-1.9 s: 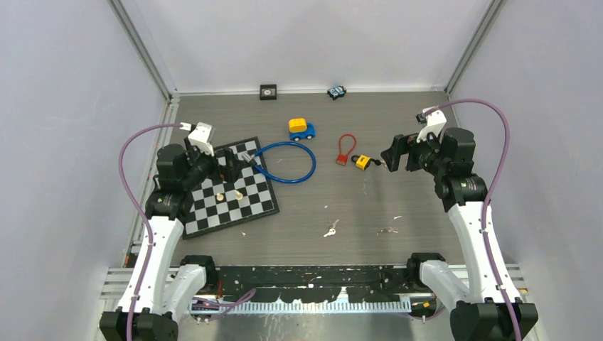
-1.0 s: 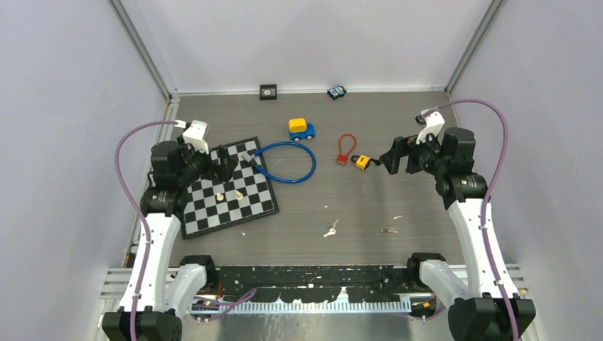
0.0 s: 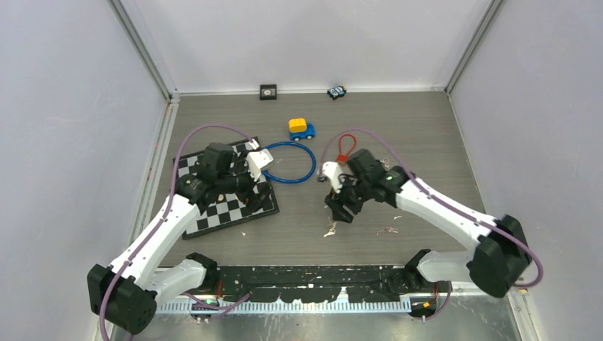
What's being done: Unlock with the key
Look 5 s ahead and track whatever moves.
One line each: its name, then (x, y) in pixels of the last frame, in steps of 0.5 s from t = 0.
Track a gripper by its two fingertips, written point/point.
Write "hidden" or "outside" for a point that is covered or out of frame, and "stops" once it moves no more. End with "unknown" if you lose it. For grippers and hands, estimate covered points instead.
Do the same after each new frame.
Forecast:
yellow padlock: hidden (362, 162) (362, 162) (362, 162) hidden (362, 162) (362, 162) (353, 174) (335, 195) (314, 214) (308, 219)
robot's left gripper: (256, 178)/(271, 200) (250, 176)/(266, 199) (249, 176)/(266, 198) (249, 176)/(265, 198) (249, 176)/(265, 198) (249, 176)/(266, 198) (250, 176)/(266, 198) (250, 176)/(266, 199) (242, 172)/(260, 194) (231, 162)/(253, 183) (232, 166)/(252, 188)
robot's right gripper: (334, 219)/(340, 203) (327, 230)/(332, 215) (328, 228)/(331, 219) (338, 218)/(339, 215) (349, 204)/(355, 195) (355, 166)/(374, 153) (358, 168)/(372, 156) (359, 168)/(366, 161) (331, 204)/(335, 192) (309, 227)/(312, 214) (311, 224)/(317, 204)

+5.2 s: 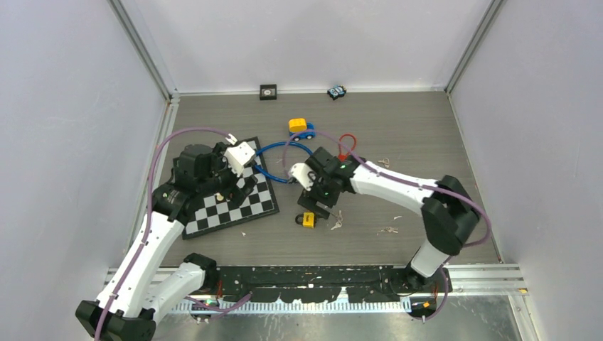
silver keys on a ring: (336, 220) (336, 220) (338, 219) (340, 218) (340, 218) (339, 215) (327, 190) (319, 174) stops
robot's left gripper: (232, 166)/(253, 188) (234, 166)/(254, 188) (236, 167)/(255, 189) (236, 167)/(256, 189) (237, 168)/(256, 190) (238, 168)/(257, 190) (269, 168)/(281, 188) (300, 159)/(307, 166) (308, 163)/(313, 165) (309, 169)/(313, 171) (318, 167)/(320, 182)
robot's right gripper: (319, 216)/(326, 196) (331, 221)/(341, 203) (342, 216)/(349, 205) (345, 218)/(348, 214) (340, 217)/(343, 212) (342, 213)/(342, 213) (335, 189)/(335, 189) (324, 173)/(324, 173) (321, 169)/(321, 169) stops

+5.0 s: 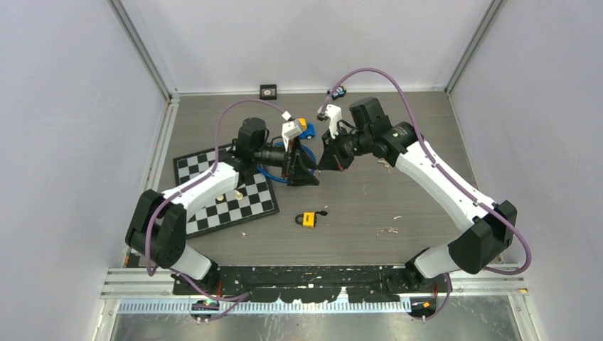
silver keys on a ring: (318, 172) (319, 172) (319, 172) (319, 175) (318, 177) (318, 182) (319, 185) stops
robot's left gripper: (318, 167)/(319, 181) (323, 173)/(323, 179) (322, 176)/(322, 177) (319, 179)/(319, 179) (319, 181)/(319, 181) (318, 184)/(318, 184) stops
robot's right gripper: (320, 166)/(320, 166) (320, 165)/(320, 165) (322, 166)/(322, 166) (322, 168)/(324, 166) (319, 173)/(323, 167) (318, 177)/(318, 177) (324, 184)/(324, 184) stops

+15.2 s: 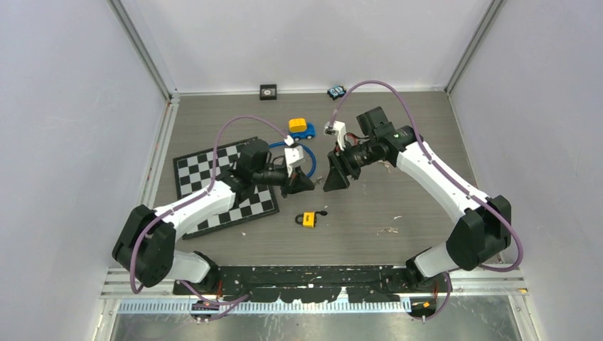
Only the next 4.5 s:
silver keys on a ring: (318, 180) (319, 187) (319, 187) (319, 188) (319, 188) (319, 182) (319, 177) (323, 158) stops
robot's left gripper: (314, 186)/(315, 187) (320, 188)/(320, 188) (320, 189)/(320, 190) (319, 189)/(319, 190) (317, 193)/(317, 194) (314, 194)/(314, 195) (312, 181)/(312, 182) (319, 161)/(319, 161) stops
robot's right gripper: (325, 189)/(330, 179) (319, 188)/(322, 181) (322, 186)/(322, 186) (321, 186)/(322, 186) (326, 191)/(327, 189) (326, 195)/(332, 183) (328, 191)/(334, 178) (323, 170)/(330, 157) (324, 164)/(329, 156) (325, 162)/(326, 160)

